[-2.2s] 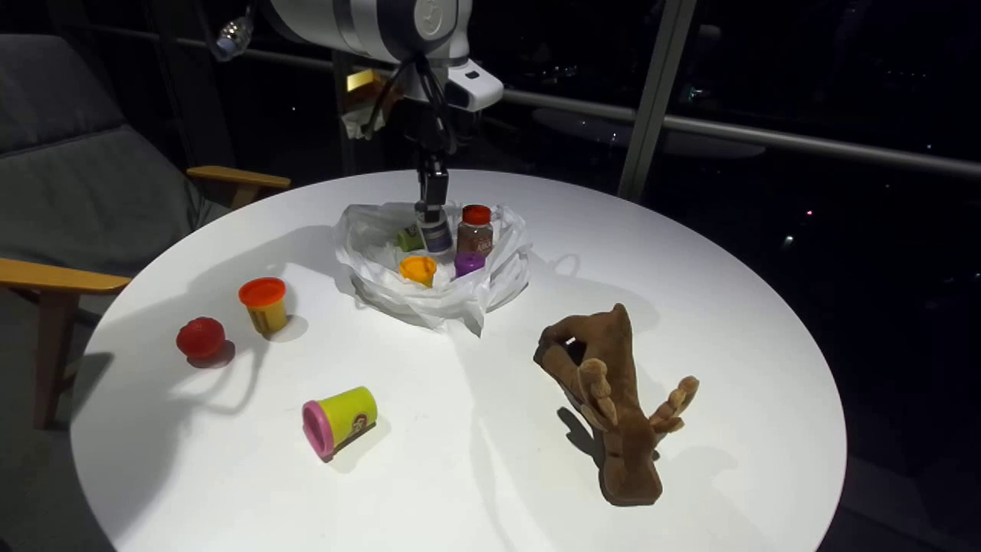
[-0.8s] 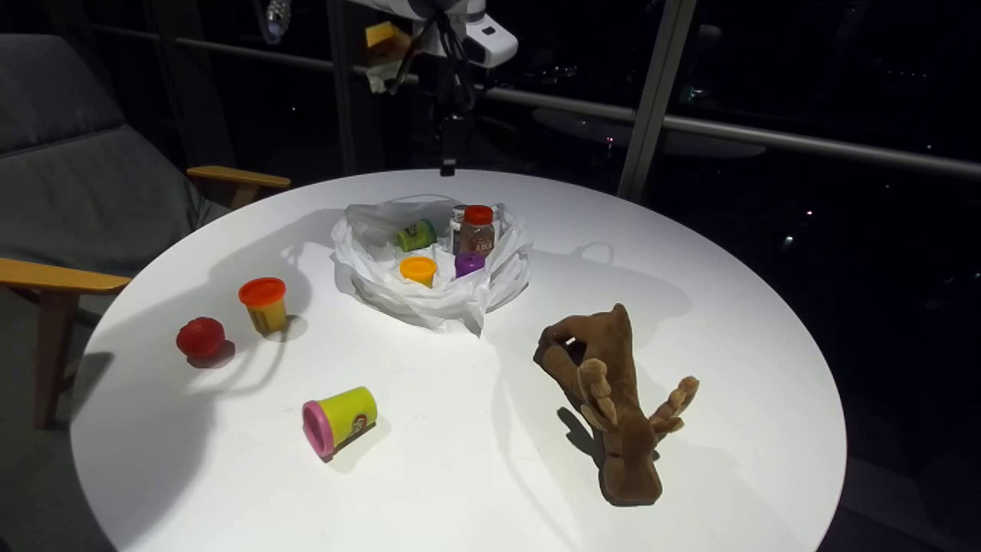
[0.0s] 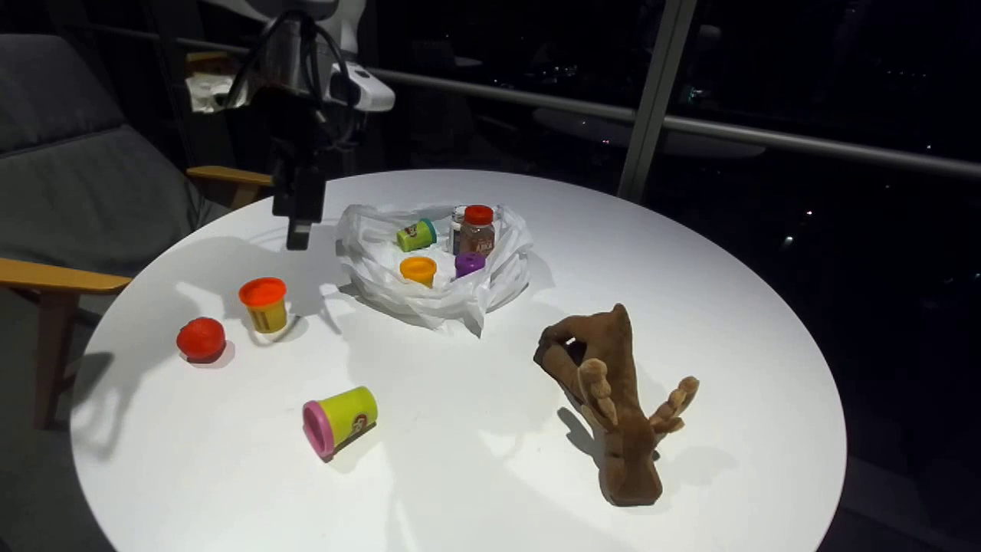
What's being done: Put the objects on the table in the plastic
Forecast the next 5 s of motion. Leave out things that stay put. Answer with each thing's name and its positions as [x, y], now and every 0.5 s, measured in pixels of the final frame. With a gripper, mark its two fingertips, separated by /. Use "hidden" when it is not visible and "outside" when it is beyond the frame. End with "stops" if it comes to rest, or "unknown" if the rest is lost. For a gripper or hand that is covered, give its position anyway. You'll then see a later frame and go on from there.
yellow tub with red-orange lid: [265, 305] [265, 305] [265, 305] [265, 305] [265, 306] [265, 306] [267, 303] [323, 236] [377, 210] [408, 236] [418, 248]
gripper: [299, 248]/[283, 217] [278, 297]/[262, 261] [281, 309]/[266, 270] [276, 308]/[263, 268] [252, 306]/[240, 264] [256, 317]/[245, 278] [263, 320]/[255, 297] [312, 248]/[303, 227] [382, 215]/[372, 194] [411, 250]/[401, 231] [421, 260]/[411, 242]

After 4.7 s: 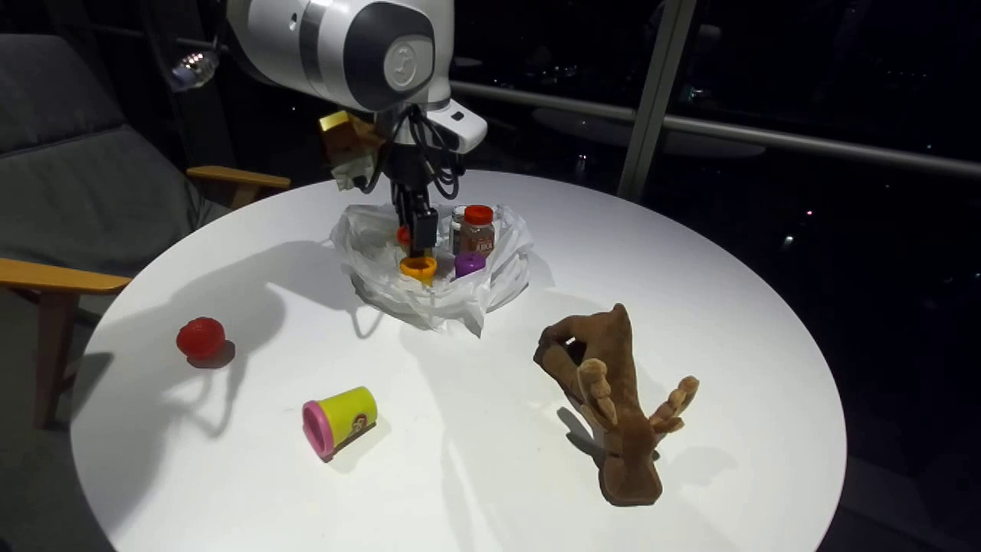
red toy fruit: [201, 339] [201, 339] [201, 339] [201, 339] [201, 339] [201, 339] [201, 339] [201, 339] [201, 339] [203, 336] [253, 297]
gripper: [417, 259]/[407, 241] [425, 258]/[413, 237] [435, 224]/[418, 191] [340, 202]/[327, 164] [187, 259]/[201, 211] [141, 328]/[181, 274] [111, 338]/[159, 282] [138, 357]/[180, 300] [165, 364]/[203, 307] [188, 354]/[212, 315] [207, 345]/[225, 315]

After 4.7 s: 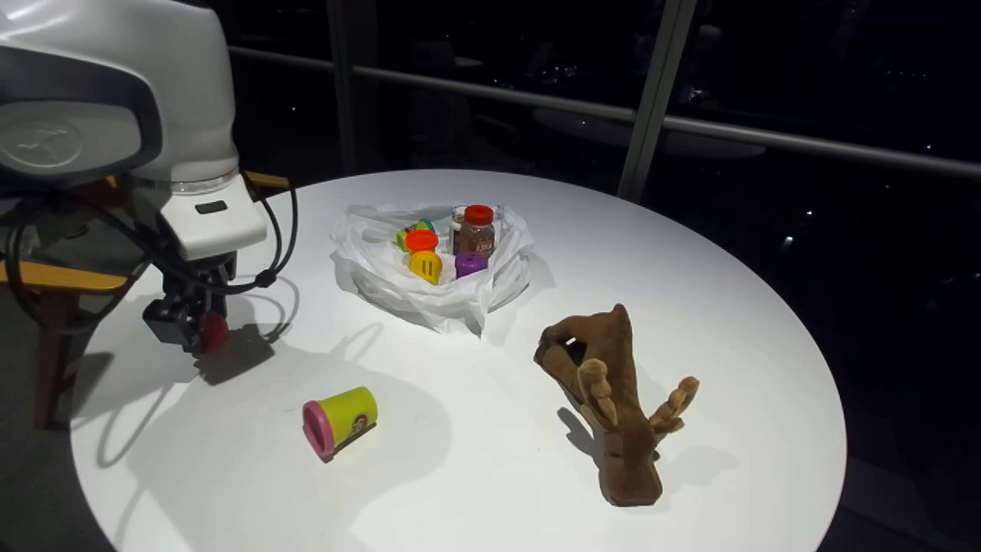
red toy fruit: [205, 333] [295, 265] [381, 209] [433, 229] [449, 259] stops
gripper: [195, 349]/[213, 319] [254, 303]/[268, 275] [383, 222]/[386, 196] [435, 237]/[436, 213] [458, 215]/[463, 169] [388, 228]/[390, 176] [347, 347]/[334, 282] [319, 368]/[283, 311] [311, 423]/[268, 367] [331, 444]/[286, 389] [344, 440]/[316, 411]

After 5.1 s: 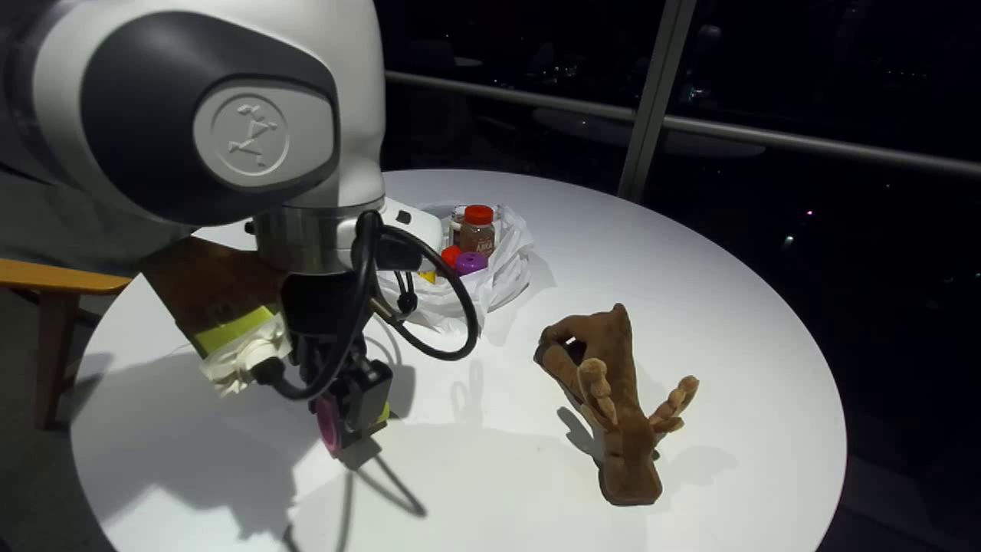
lime tub with pink lid: [353, 416] [371, 341] [390, 267] [408, 199] [409, 223] [411, 242] stops
gripper: [350, 439]/[322, 410] [390, 318]/[363, 294] [389, 183]/[368, 164] [407, 215]/[390, 198] [418, 220]/[394, 195] [440, 211]/[412, 179] [538, 257]/[512, 216] [613, 313]/[603, 259] [592, 334]/[617, 285] [549, 299]/[595, 260] [563, 335]/[608, 296]

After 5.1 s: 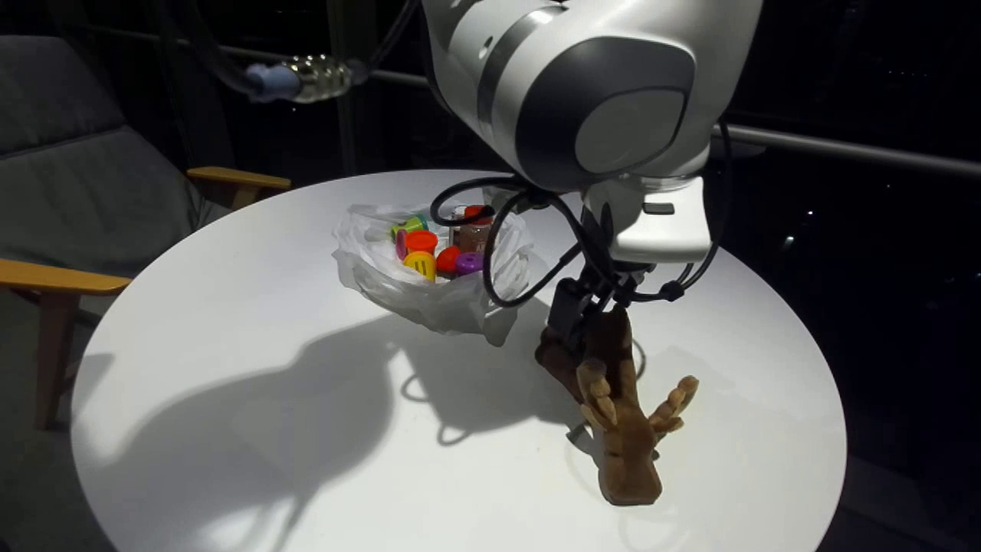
brown plush moose: [612, 399] [617, 398] [628, 368] [651, 247] [548, 221] [446, 195] [380, 194] [410, 237] [414, 242] [407, 244] [403, 245]
gripper: [573, 346]/[618, 306] [612, 363]/[650, 328] [619, 338]/[632, 326] [642, 194]/[647, 188] [473, 51]/[477, 45] [349, 77]/[352, 72] [369, 160]/[371, 155] [399, 204]/[401, 199] [403, 208]/[404, 202] [415, 187]/[415, 160] [413, 161]/[413, 124]

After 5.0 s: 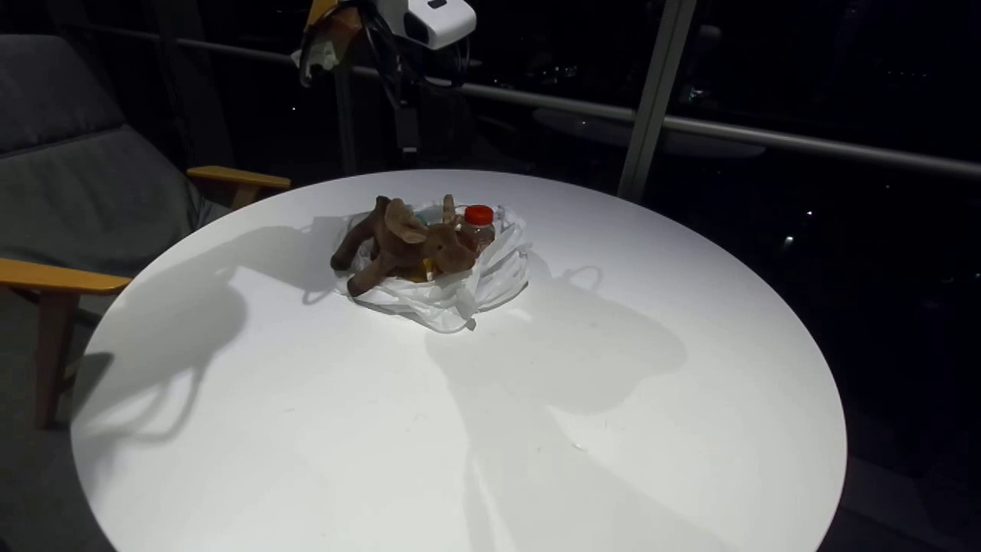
brown plush moose: [403, 245] [403, 245] [403, 245] [404, 245] [406, 244] [412, 245] [426, 242] [438, 229] [437, 219] [437, 213] [435, 222]
gripper: [413, 161]/[413, 124] [395, 159]/[403, 127] [357, 186]/[379, 159] [356, 232]/[385, 208] [370, 240]/[398, 214] [391, 257]/[414, 225] [424, 250]/[436, 229] [442, 225]/[445, 219] [440, 190]/[443, 184] [428, 208]/[432, 203] [432, 223]/[435, 218]

